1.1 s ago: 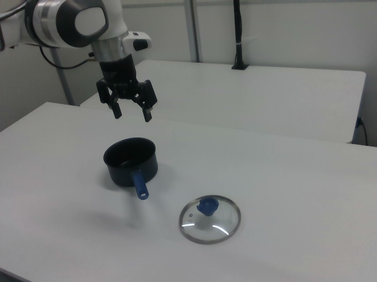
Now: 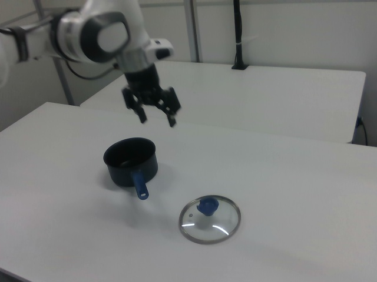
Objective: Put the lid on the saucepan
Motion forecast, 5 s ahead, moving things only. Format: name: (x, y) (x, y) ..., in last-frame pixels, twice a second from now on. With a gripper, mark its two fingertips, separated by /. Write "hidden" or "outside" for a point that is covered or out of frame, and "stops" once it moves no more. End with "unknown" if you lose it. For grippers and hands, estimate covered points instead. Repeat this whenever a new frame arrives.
glass lid with blue knob: (210, 219) (210, 219) (210, 219) (210, 217) (211, 215) (195, 200) (166, 174) (138, 149) (132, 149) (128, 150) (126, 152)
gripper: (172, 124)/(145, 121) (200, 170)/(173, 168) (221, 194)/(193, 193) (221, 208)/(194, 207) (219, 211)/(200, 210) (221, 177)/(202, 175) (183, 146)/(166, 145) (143, 143)/(128, 142) (136, 143)/(122, 143) (131, 144)/(117, 145) (134, 141)/(111, 141)

